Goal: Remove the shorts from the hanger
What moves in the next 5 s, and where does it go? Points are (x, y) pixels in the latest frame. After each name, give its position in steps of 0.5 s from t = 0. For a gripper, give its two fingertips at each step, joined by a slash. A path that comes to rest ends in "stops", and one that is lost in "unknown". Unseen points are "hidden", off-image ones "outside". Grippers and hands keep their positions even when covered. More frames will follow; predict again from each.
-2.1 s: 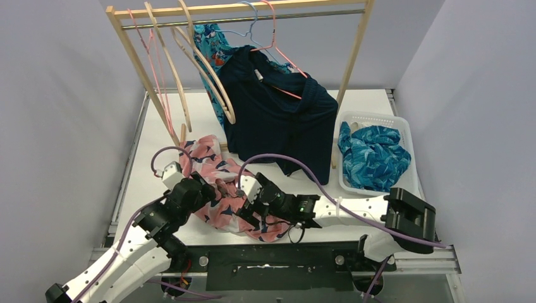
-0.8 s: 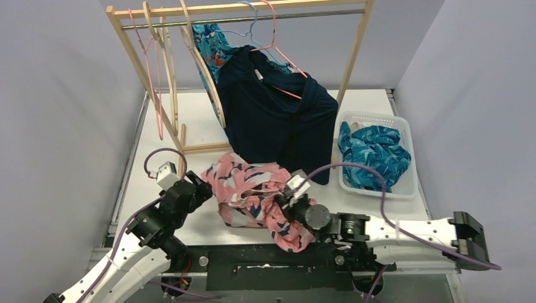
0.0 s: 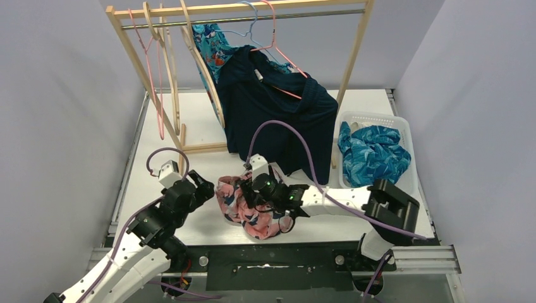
pink patterned shorts: (254, 202) (249, 197) (264, 208) (297, 192) (338, 175) (368, 151) (385, 126) (369, 155) (371, 153) (374, 155) (374, 156)
robot's left gripper: (196, 192)/(211, 184) (194, 192)/(209, 183) (194, 192)/(209, 184) (195, 192)/(211, 184) (197, 191)/(213, 183) (201, 191)/(217, 184) (202, 192)/(218, 185) (203, 192)/(220, 186) stops
robot's right gripper: (247, 193)/(261, 185) (239, 196)/(254, 188) (265, 204)/(266, 204) (304, 185)/(305, 184) (351, 166)/(353, 166) (384, 138)/(386, 139) (410, 103)/(412, 104) (371, 163)/(372, 164) (381, 155)/(391, 160) (394, 127)/(412, 138) (360, 152)/(372, 159)

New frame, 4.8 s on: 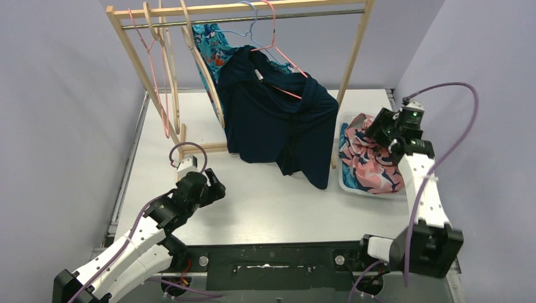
navy shorts: (279, 116) (279, 116) (279, 116) (277, 113) (277, 112) (277, 110) (277, 110) (277, 110) (273, 108) (266, 105) (265, 104)
pink wire hanger: (275, 58) (275, 58) (275, 58) (273, 56) (272, 54) (272, 52) (272, 52) (272, 52) (269, 52) (264, 51) (264, 51)
robot's right gripper: (369, 132)/(382, 139) (358, 152)/(373, 159) (351, 126)/(365, 130) (326, 113)/(337, 114) (321, 102)/(332, 101) (342, 107)/(359, 107) (357, 114)/(378, 114) (338, 122)/(355, 113) (311, 96)/(323, 88) (289, 100)/(295, 94) (289, 96)/(289, 95)

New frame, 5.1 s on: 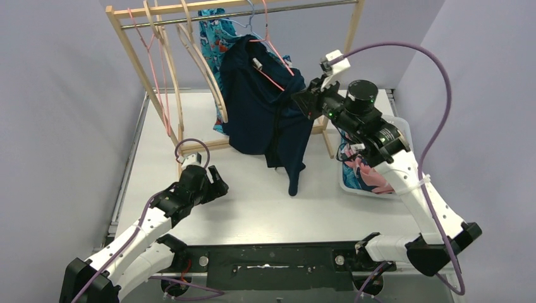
navy shorts: (267, 105) (275, 111) (275, 110) (267, 102) (277, 102) (276, 100) (276, 98) (279, 110) (282, 122) (283, 143) (279, 166)
pink wire hanger: (267, 51) (271, 51) (268, 50) (265, 47) (276, 45) (275, 45) (276, 40) (275, 60) (275, 80) (272, 112) (268, 156)
robot's right gripper: (295, 93)/(295, 93) (299, 85)/(299, 85) (286, 85)/(303, 77) (286, 74)/(286, 74) (298, 75)/(299, 75) (295, 75)/(296, 75) (296, 68)/(297, 68) (303, 78)/(304, 78) (299, 101)/(300, 101) (300, 138)/(300, 137) (299, 179)/(299, 178)

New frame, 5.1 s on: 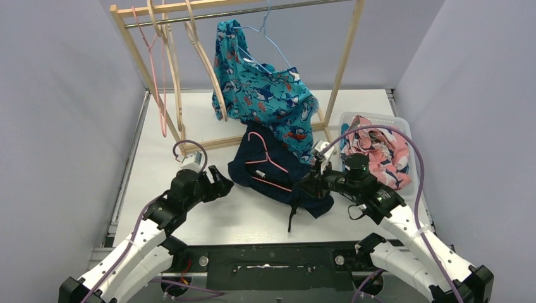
navy shorts: (278, 172) (272, 176) (263, 179) (260, 179) (252, 180) (244, 187) (244, 188) (247, 191) (251, 194) stops
pink wire hanger: (267, 169) (255, 176) (241, 184) (236, 184) (229, 184) (224, 190) (224, 190) (227, 187) (233, 186) (231, 188) (229, 190)
robot's left gripper: (217, 186)/(231, 182) (226, 173)/(238, 172) (231, 170)/(238, 169) (231, 168)/(231, 168) (221, 167)/(221, 167) (218, 172)/(218, 172) stops
robot's right gripper: (296, 183)/(297, 182) (278, 189)/(279, 188) (265, 196)/(266, 195) (263, 189)/(265, 185) (245, 192)/(253, 179) (248, 186)/(257, 173) (247, 181)/(247, 180) (283, 169)/(284, 168) (297, 172)/(298, 172) (291, 176)/(305, 165) (275, 182)/(292, 165)

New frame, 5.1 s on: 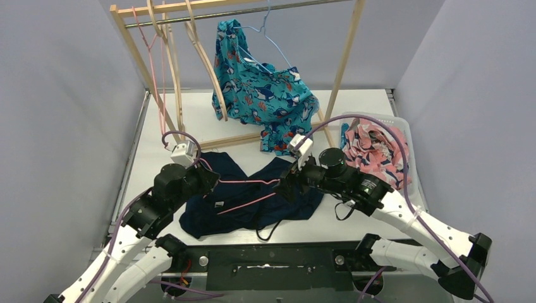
pink wire hanger: (229, 190) (234, 194) (239, 195) (263, 179) (274, 154) (269, 130) (256, 107) (261, 91) (252, 63) (232, 59) (214, 65)
robot's left gripper: (218, 174)/(218, 174) (218, 180)/(218, 180) (213, 180)/(226, 179) (227, 186)/(241, 190) (208, 183)/(225, 182) (211, 184)/(229, 186) (213, 186)/(231, 188) stops
robot's right gripper: (273, 187)/(287, 169) (276, 199)/(280, 190) (284, 199)/(284, 199) (301, 197)/(301, 197) (315, 184)/(315, 184) (306, 157)/(306, 156) (292, 131)/(292, 131) (299, 121)/(299, 121) (296, 93)/(296, 92) (254, 85)/(255, 85) (253, 98)/(269, 89)

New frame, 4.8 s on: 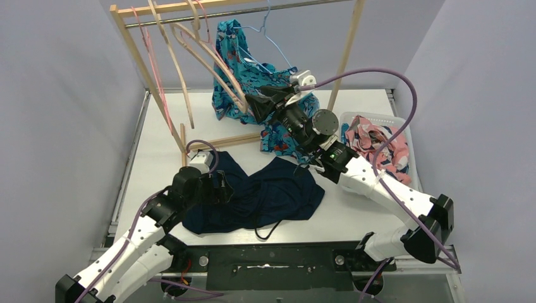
navy shorts: (250, 195) (250, 195) (250, 195) (250, 195) (249, 194) (249, 193) (256, 198) (261, 191) (259, 193) (259, 198) (265, 205)
pink wire hanger: (218, 63) (208, 67) stops
robot's left gripper: (215, 188)/(232, 189) (214, 188)/(231, 189) (206, 183)/(224, 183) (201, 180)/(220, 179) (200, 179)/(218, 178) (200, 180)/(218, 178) (202, 177)/(219, 175) (205, 177)/(220, 176) (206, 179)/(220, 177) (202, 178)/(217, 176) (197, 179)/(212, 176)
robot's right gripper: (248, 93)/(259, 87) (267, 136)/(285, 124) (255, 208)/(262, 186) (243, 217)/(243, 194) (240, 206)/(246, 186) (237, 198)/(243, 183) (256, 194)/(257, 192) (255, 184)/(256, 183) (245, 193)/(261, 183) (243, 197)/(260, 186) (266, 208)/(268, 207)

